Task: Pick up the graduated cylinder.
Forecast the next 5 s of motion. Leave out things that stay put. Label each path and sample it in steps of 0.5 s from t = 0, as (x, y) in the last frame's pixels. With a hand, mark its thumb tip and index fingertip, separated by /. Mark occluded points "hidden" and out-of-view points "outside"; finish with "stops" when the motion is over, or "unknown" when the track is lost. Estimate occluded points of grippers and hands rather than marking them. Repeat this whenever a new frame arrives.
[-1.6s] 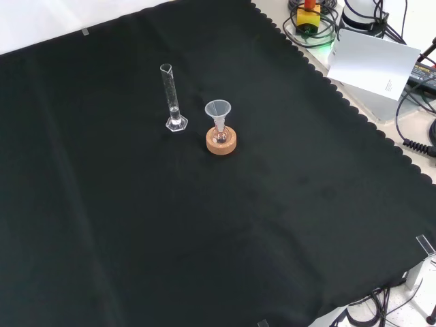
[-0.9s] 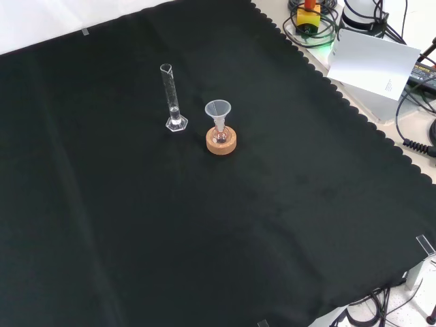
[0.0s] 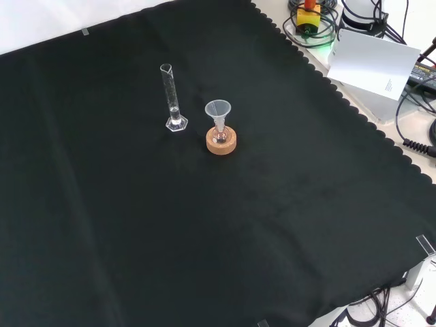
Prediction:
white and black robot hand: outside outside outside (189, 34)/(144, 24) (185, 41)/(140, 31) (187, 47)/(140, 38) (193, 69)/(146, 62) (196, 77)/(150, 73) (199, 86)/(153, 83) (197, 88)/(154, 87) (193, 88)/(153, 88)

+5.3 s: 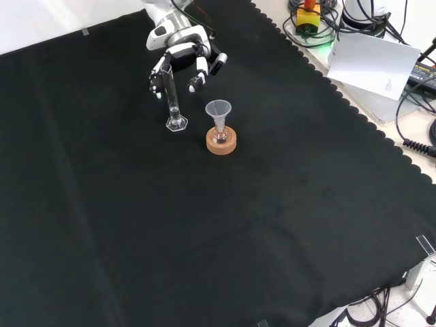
glass graduated cylinder: (172, 98) (172, 98) (172, 98) (172, 98) (172, 98) (172, 98) (172, 98) (172, 97) (172, 95) (170, 90) (172, 78)
white and black robot hand: (191, 90)/(154, 89) (188, 91)/(155, 90) (186, 94)/(155, 92) (185, 98)/(153, 96) (184, 99)/(156, 98) (183, 99)/(158, 99) (181, 99)/(159, 98) (180, 100)/(163, 99) (180, 99)/(163, 97) (179, 93)/(162, 92) (182, 84)/(164, 81)

